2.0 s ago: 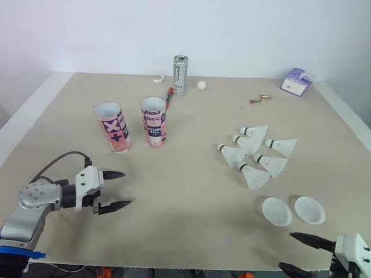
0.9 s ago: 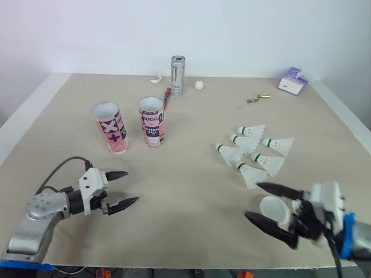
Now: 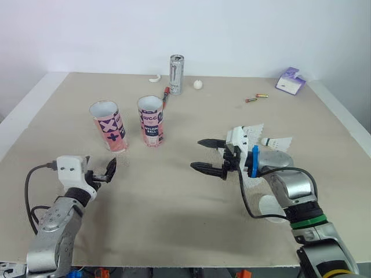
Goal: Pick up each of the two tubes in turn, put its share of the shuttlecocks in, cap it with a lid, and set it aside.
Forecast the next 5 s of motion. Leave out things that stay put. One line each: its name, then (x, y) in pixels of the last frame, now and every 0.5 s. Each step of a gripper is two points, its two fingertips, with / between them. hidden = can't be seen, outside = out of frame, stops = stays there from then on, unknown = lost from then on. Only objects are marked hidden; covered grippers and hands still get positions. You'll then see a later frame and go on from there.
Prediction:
pink shuttlecock tube: (109, 127) (109, 127) (108, 126) (109, 122) (109, 122) (108, 122) (108, 123) (119, 141) (168, 166) (176, 168) (184, 168)
round white plastic lid: (274, 209) (274, 209) (274, 209) (275, 210) (275, 210) (275, 210) (275, 210) (277, 211) (278, 212) stops
left gripper: (89, 156)/(115, 158) (94, 145)/(119, 147) (99, 142)/(123, 145) (105, 135)/(129, 140) (106, 134)/(129, 138) (106, 134)/(128, 138) (107, 135)/(129, 140) (119, 149)/(135, 163) (162, 172)/(165, 192) (165, 172)/(166, 191) (168, 172)/(168, 190)
right gripper: (197, 142)/(190, 164) (195, 142)/(188, 166) (196, 142)/(189, 165) (197, 141)/(189, 164) (198, 141)/(190, 163) (198, 141)/(190, 163) (199, 142)/(191, 165) (212, 149)/(202, 174) (237, 161)/(221, 184) (250, 173)/(230, 187) (261, 180)/(237, 185)

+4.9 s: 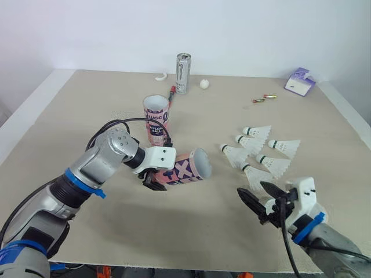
pink shuttlecock tube: (183, 169) (186, 168) (187, 167) (189, 166) (190, 166) (191, 164) (194, 162) (195, 161) (192, 160) stops
white shuttlecock: (256, 176) (256, 176) (259, 171) (260, 160) (241, 151) (223, 151) (216, 152) hidden hidden hidden hidden
round white plastic lid: (280, 213) (280, 213) (280, 213) (280, 213) (281, 213) (281, 213) (282, 213) (282, 213) (278, 209) stops
left gripper: (168, 172)/(167, 190) (171, 171)/(170, 189) (172, 170)/(171, 187) (173, 169)/(173, 187) (173, 171)/(174, 188) (175, 170)/(177, 188) (178, 168)/(181, 186) (179, 167)/(181, 185) (175, 167)/(178, 184) stops
right gripper: (260, 182)/(237, 189) (262, 175)/(239, 177) (259, 174)/(250, 175) (259, 166)/(254, 167) (243, 157)/(239, 160) (225, 160)/(223, 162) (218, 161)/(216, 163) (242, 139)/(233, 152) (247, 143)/(233, 154) (238, 154)/(223, 158) (237, 149)/(222, 149)

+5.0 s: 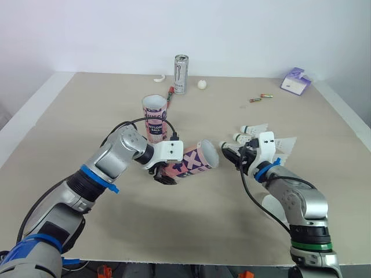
pink shuttlecock tube: (191, 160) (192, 159) (193, 159) (194, 159) (194, 159) (194, 159) (197, 159) stops
white shuttlecock: (233, 151) (243, 134) (250, 124) (229, 142) (207, 154) (203, 156) (205, 156) stops
white shuttlecock: (272, 162) (274, 162) (275, 162) hidden hidden (275, 162) (278, 163) (278, 162) (279, 159) (278, 127) (224, 155)
round white plastic lid: (277, 208) (278, 209) (280, 210) (280, 210) (280, 210) (280, 210) (283, 212) (283, 212) (283, 211) (283, 211) (286, 213)
left gripper: (174, 166)/(177, 184) (176, 166)/(178, 183) (177, 166)/(180, 183) (177, 166)/(180, 183) (177, 166)/(180, 183) (177, 166)/(180, 183) (180, 166)/(183, 184) stops
right gripper: (237, 148)/(222, 148) (240, 133)/(231, 134) (241, 127)/(237, 129) (229, 143)/(226, 151) (236, 146)/(226, 164) (304, 153)/(278, 160) (289, 164)/(267, 169) (281, 164)/(265, 164) (279, 163)/(271, 164) (276, 136)/(273, 138) (229, 164)/(226, 166)

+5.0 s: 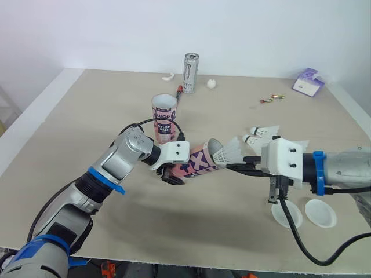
pink shuttlecock tube: (198, 160) (199, 159) (199, 160) (199, 160) (199, 159) (198, 158) (208, 160) (211, 165) (210, 170) (212, 173) (211, 173)
white shuttlecock: (224, 155) (209, 156) hidden hidden hidden (207, 155) (213, 153) (214, 156) (213, 161) (214, 164) (214, 164)
left gripper: (182, 166)/(185, 184) (182, 166)/(185, 184) (182, 166)/(185, 184) (182, 166)/(185, 183) (182, 166)/(185, 183) (183, 165)/(185, 183) (203, 168)/(207, 187) (214, 172)/(218, 193) (214, 175)/(217, 197) (214, 178)/(217, 200) (213, 179)/(216, 201)
right gripper: (229, 164)/(226, 166) (240, 123)/(232, 153) (216, 142)/(212, 157) (200, 155)/(199, 159) (216, 150)/(215, 153) (233, 144)/(231, 148) (255, 161)/(253, 164) (276, 176)/(274, 180) (298, 182)/(289, 201) (288, 192)/(281, 209) (284, 196)/(282, 204)

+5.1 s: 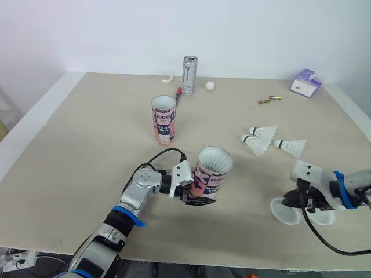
round white plastic lid: (286, 211) (282, 210) (261, 162) (231, 162) (225, 160) (222, 161) (222, 161) (221, 161) stops
right gripper: (283, 196)/(282, 203) (281, 197)/(279, 200) (260, 142)/(257, 147) (224, 144)/(223, 148) (218, 145)/(218, 149) (215, 145)/(216, 149) (215, 145)/(216, 151) (225, 119)/(225, 130) (215, 141)/(215, 147) (212, 160)/(212, 164) (226, 154)/(225, 157)

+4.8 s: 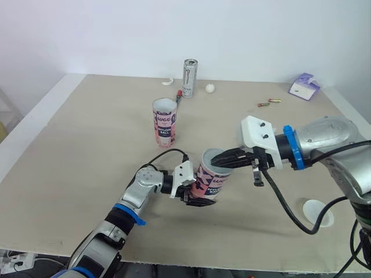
pink shuttlecock tube: (212, 174) (213, 173) (210, 174) (210, 175) (206, 175) (202, 171) (199, 171) stops
round white plastic lid: (218, 162) (219, 160) (215, 161) (215, 162) (210, 162) (205, 156) (204, 157) (202, 159) stops
left gripper: (213, 180)/(216, 202) (214, 179)/(217, 201) (204, 175)/(205, 201) (189, 168)/(189, 196) (184, 171)/(183, 202) (181, 175)/(179, 206) (180, 176)/(179, 207) (179, 176)/(178, 206) (175, 177)/(174, 207) stops
right gripper: (211, 160)/(211, 164) (248, 144)/(247, 147) (245, 166)/(238, 186) (224, 175)/(218, 201) (210, 176)/(202, 201) (202, 171)/(192, 195) (194, 171)/(185, 195) (191, 172)/(181, 196) stops

